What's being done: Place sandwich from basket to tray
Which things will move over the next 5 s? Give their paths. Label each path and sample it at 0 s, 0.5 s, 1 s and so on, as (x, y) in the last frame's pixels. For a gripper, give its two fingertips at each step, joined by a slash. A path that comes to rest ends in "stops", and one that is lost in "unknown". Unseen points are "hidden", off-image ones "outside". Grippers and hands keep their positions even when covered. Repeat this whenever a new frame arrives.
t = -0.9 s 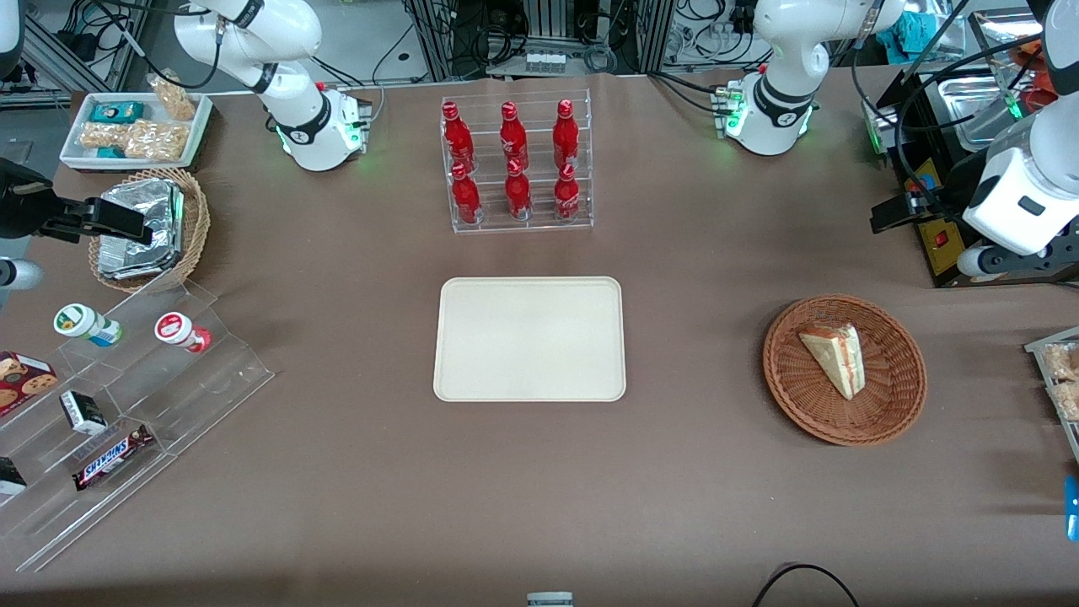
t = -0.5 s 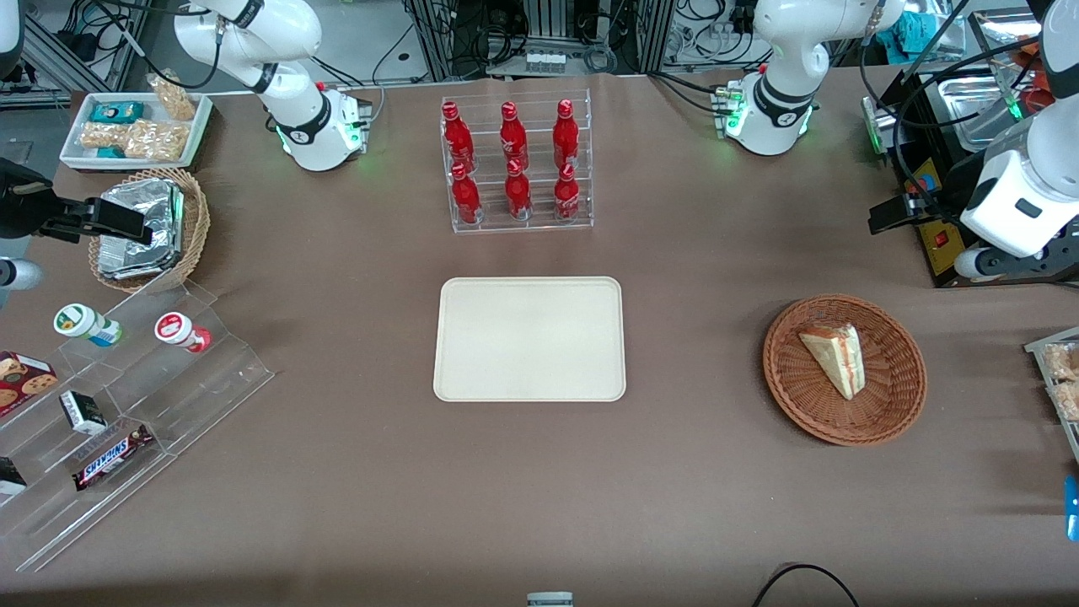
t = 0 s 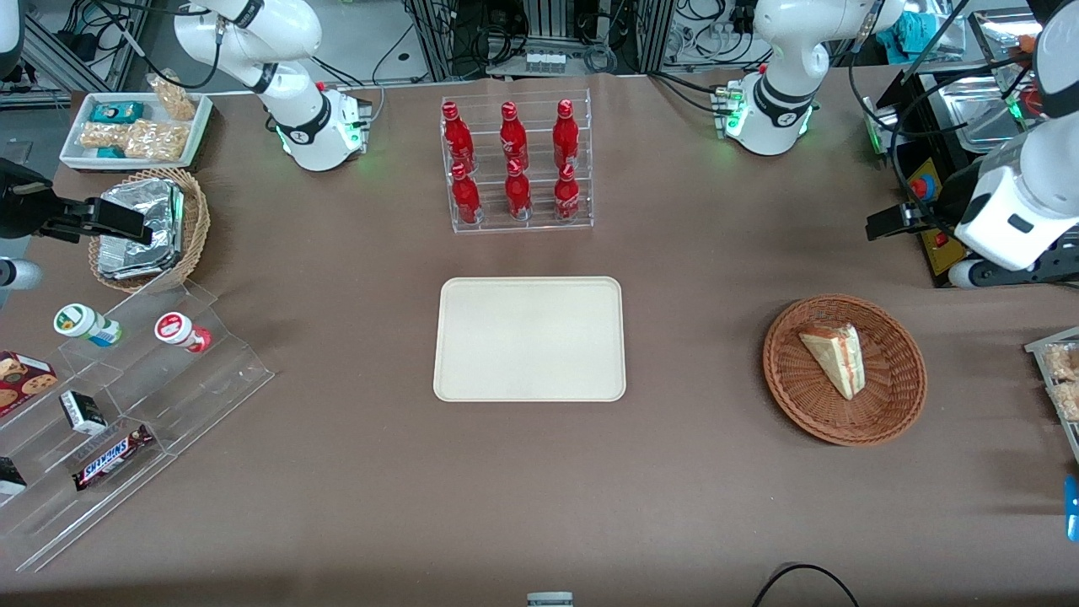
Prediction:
wedge sandwich: (836, 357) (836, 357) (836, 357) (836, 357) (836, 358) (834, 360) (808, 354) (741, 342) (658, 332) (588, 323) (569, 319)
gripper: (872, 233)/(935, 222) (863, 281)/(917, 266) (839, 322)/(884, 308) (826, 343)/(868, 328) (821, 350)/(860, 333) (824, 351)/(843, 341) (808, 347)/(817, 344) (743, 328)/(753, 327) (646, 312)/(657, 311) (574, 301)/(588, 300) (542, 301)/(562, 300)

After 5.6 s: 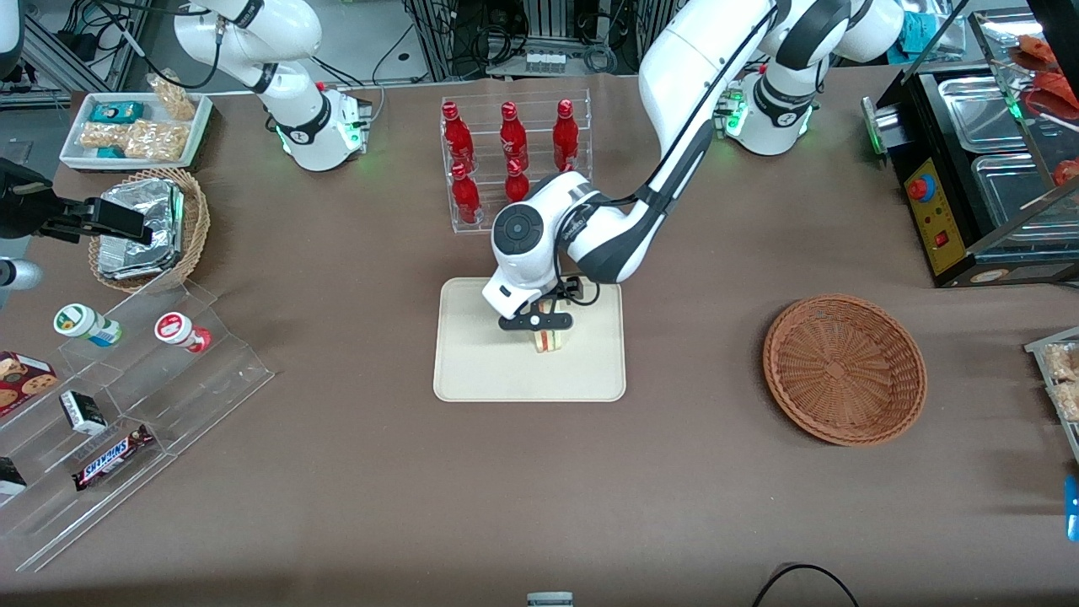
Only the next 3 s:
gripper: (523, 303)/(567, 301) (563, 318)/(611, 313) (693, 294)/(751, 291) (855, 248)/(916, 249) (867, 243)/(932, 239) (866, 247)/(930, 239) (869, 238)/(933, 229)

